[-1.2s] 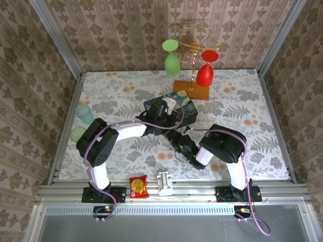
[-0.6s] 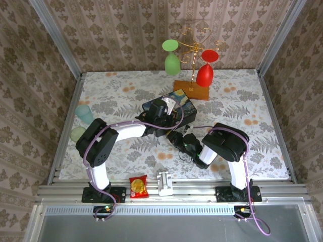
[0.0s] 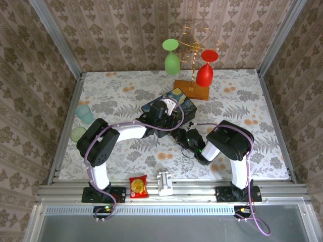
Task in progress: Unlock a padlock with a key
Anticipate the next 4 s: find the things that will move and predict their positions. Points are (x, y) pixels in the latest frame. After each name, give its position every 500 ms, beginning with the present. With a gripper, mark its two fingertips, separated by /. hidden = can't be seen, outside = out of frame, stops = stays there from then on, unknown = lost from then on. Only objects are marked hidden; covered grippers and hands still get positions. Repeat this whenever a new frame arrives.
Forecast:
black box with Starry Night lid: (169, 112) (169, 113) (168, 114) (161, 113) (156, 114) (154, 115) (153, 115) (151, 114) (147, 112)
small brass padlock: hidden hidden hidden (196, 140) (202, 143) (204, 140) stops
robot's left gripper: (177, 112)/(177, 113) (177, 113)/(177, 113) (176, 114)/(177, 114) (169, 112)/(169, 112) (163, 113)/(165, 114) (160, 114)/(164, 116) (143, 121)/(160, 129) (123, 129)/(140, 132) (107, 122)/(125, 120)
robot's right gripper: (173, 128)/(174, 129) (182, 124)/(183, 125) (189, 120)/(190, 121) (192, 138)/(193, 138) (198, 142)/(199, 143) (205, 141)/(210, 143) (210, 133)/(215, 135) (216, 120)/(222, 121) (229, 114)/(242, 117)

